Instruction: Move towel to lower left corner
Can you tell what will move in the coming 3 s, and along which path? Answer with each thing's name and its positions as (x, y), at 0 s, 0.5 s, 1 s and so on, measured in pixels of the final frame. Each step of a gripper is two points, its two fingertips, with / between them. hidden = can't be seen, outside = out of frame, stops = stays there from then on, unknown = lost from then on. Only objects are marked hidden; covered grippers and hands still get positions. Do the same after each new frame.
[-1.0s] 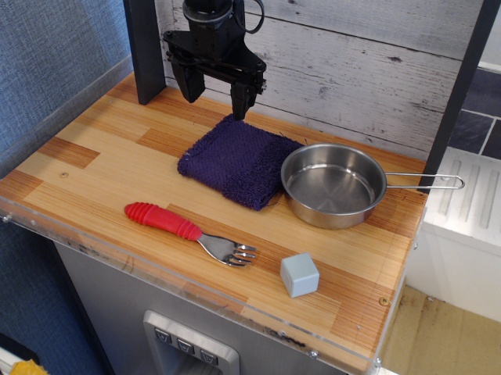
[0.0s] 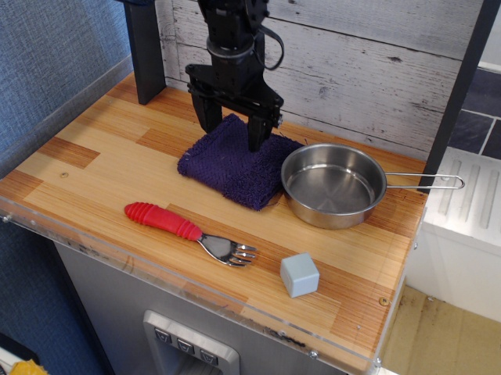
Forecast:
purple towel: (240, 162) (231, 160) (222, 158) (202, 157) (145, 159) (103, 163) (100, 164)
black robot gripper: (209, 132)/(254, 151) (200, 140)/(245, 157) (191, 148)/(236, 164) (170, 155)/(216, 169) (111, 160)/(160, 170) (67, 165)/(119, 172) (65, 166)/(117, 173)

